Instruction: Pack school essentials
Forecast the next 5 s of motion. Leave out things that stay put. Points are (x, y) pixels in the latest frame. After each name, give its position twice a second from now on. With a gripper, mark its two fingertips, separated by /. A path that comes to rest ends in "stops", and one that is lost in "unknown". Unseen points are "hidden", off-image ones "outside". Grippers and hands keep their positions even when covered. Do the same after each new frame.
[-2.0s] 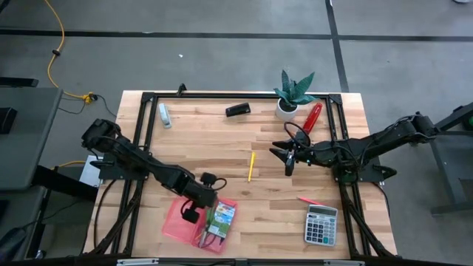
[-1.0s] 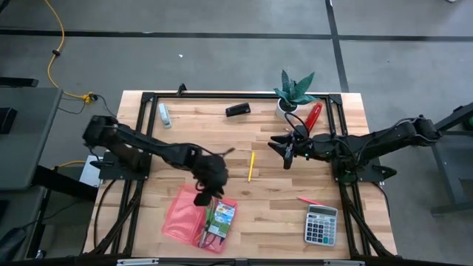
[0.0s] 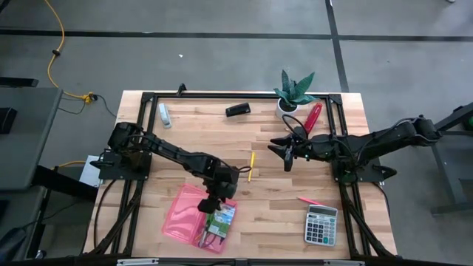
green and blue small box: (221, 219) (221, 217) (223, 206) (218, 179) (212, 174) (210, 204) (209, 230) (212, 233) (216, 228) (218, 224) (220, 220)
robot's left gripper: (224, 203)/(220, 210) (222, 206)/(219, 210) (220, 202)/(220, 202) (214, 177)/(214, 177) (210, 165)/(210, 165) (206, 201)/(206, 201) (212, 228)/(212, 228) (217, 227)/(217, 227) (224, 209)/(224, 209) (227, 187)/(226, 193) (214, 117)/(216, 126)

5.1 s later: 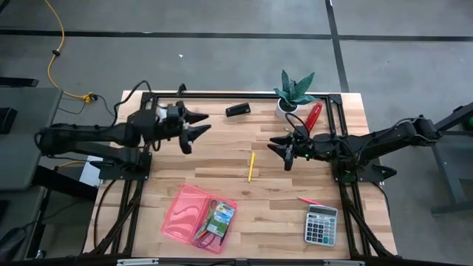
brown pencil: (302, 138) (302, 138) (302, 138) (302, 138) (302, 138) (299, 145) (278, 145) (257, 145) (236, 145) (234, 145) (232, 145)
robot's left gripper: (209, 116)/(211, 125) (205, 125)/(205, 135) (206, 126)/(206, 135) (205, 123)/(206, 133) (205, 123)/(206, 133) (205, 124)/(206, 133) (206, 126)/(206, 134) (206, 127)/(206, 136) (229, 144)/(229, 154) (237, 141)/(238, 150) (238, 144)/(238, 145)
robot's right gripper: (267, 145)/(270, 140) (268, 142)/(270, 137) (306, 148)/(311, 144) (306, 146)/(311, 143) (306, 147)/(310, 144) (302, 154)/(302, 154) (265, 154)/(265, 154) (264, 152)/(264, 152) (242, 158)/(242, 158) (237, 157)/(237, 157) (236, 154)/(236, 154)

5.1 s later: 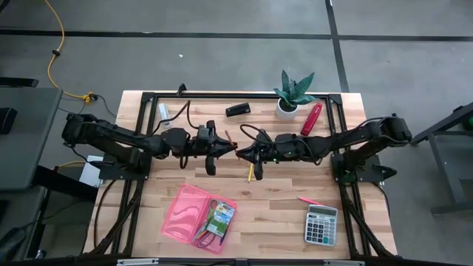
brown pencil: (232, 145) (211, 141) (200, 159) (201, 190) (203, 220) (205, 222) (205, 220) stops
robot's left gripper: (237, 144)/(237, 145) (209, 137)/(209, 137) (206, 148)/(206, 148) (201, 206)/(201, 206) (207, 220)/(207, 220) (207, 220)/(207, 220) (205, 220)/(208, 222) (216, 160)/(216, 165) (185, 105)/(188, 113) (192, 108)/(195, 116) (192, 108)/(195, 116)
robot's right gripper: (237, 155)/(237, 154) (264, 145)/(268, 136) (276, 138)/(279, 131) (276, 139)/(279, 132) (276, 140)/(279, 133) (276, 141)/(279, 134) (276, 141)/(279, 134) (276, 140)/(279, 133) (276, 137)/(278, 129) (274, 145)/(277, 136) (295, 192)/(299, 183)

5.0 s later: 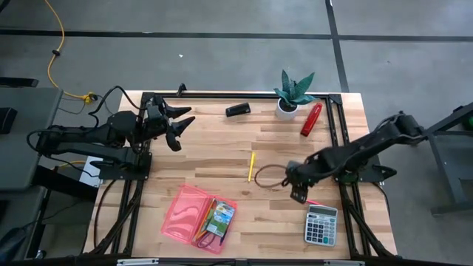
pink pencil: (313, 202) (313, 202) (313, 202) (316, 194) hidden (253, 148) (252, 147) (245, 148) (240, 148) (239, 145) (222, 139)
robot's left gripper: (192, 108)/(195, 116) (192, 108)/(195, 116) (192, 108)/(195, 116) (192, 108)/(195, 116) (192, 108)/(195, 116) (202, 118)/(204, 126) (202, 119)/(204, 127) (217, 131)/(218, 140) (244, 139)/(245, 152) (247, 145)/(247, 148) (240, 141)/(240, 141)
robot's right gripper: (295, 192)/(299, 183) (302, 203)/(306, 194) (304, 201)/(306, 197) (300, 183)/(300, 183) (264, 157)/(264, 157) (252, 137)/(252, 137) (252, 137)/(252, 137) (246, 138)/(246, 138) (241, 138)/(241, 138) (241, 135)/(241, 135) (245, 133)/(245, 131)

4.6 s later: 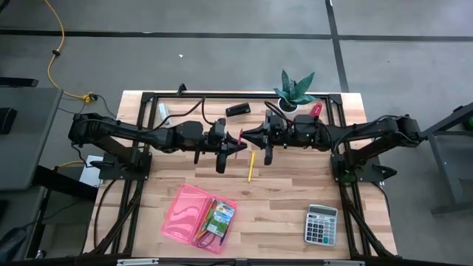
pink pencil: (239, 144) (218, 137) (202, 137) (202, 163) (203, 185) (205, 202) (207, 219) (208, 229) stops
robot's left gripper: (247, 146)/(247, 147) (234, 135)/(234, 135) (209, 135)/(209, 135) (209, 139)/(209, 139) (212, 207)/(212, 207) (213, 227)/(213, 227) (213, 226)/(214, 226) (210, 223)/(213, 225) (212, 196)/(215, 200) (218, 126)/(219, 134) (215, 127)/(215, 134)
robot's right gripper: (241, 134)/(241, 134) (250, 132)/(250, 129) (269, 136)/(271, 126) (270, 135)/(272, 126) (269, 137)/(272, 128) (270, 140)/(272, 131) (270, 141)/(272, 132) (270, 141)/(272, 132) (270, 142)/(272, 133) (269, 142)/(271, 134) (269, 137)/(272, 129)

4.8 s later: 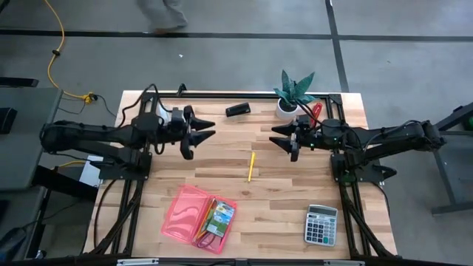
yellow pencil: (251, 167) (251, 167) (251, 167) (252, 167) (254, 166) (257, 165) (262, 166) hidden (261, 138) (258, 138) (255, 139)
robot's left gripper: (215, 124)/(215, 131) (215, 128)/(215, 135) (215, 127)/(215, 135) (215, 125)/(215, 132) (215, 124)/(215, 131) (215, 122)/(215, 129) (214, 121)/(215, 128) (215, 121)/(215, 129) (216, 126)/(217, 133) (217, 126)/(217, 133) (240, 139)/(241, 148)
robot's right gripper: (269, 138)/(271, 130) (269, 137)/(272, 129) (264, 141)/(269, 136) (249, 162)/(258, 158) (249, 169)/(259, 167) (259, 167)/(263, 166) (272, 163)/(272, 163) (276, 163)/(276, 163) (261, 142)/(261, 142) (260, 143)/(260, 143) (249, 145)/(249, 145)

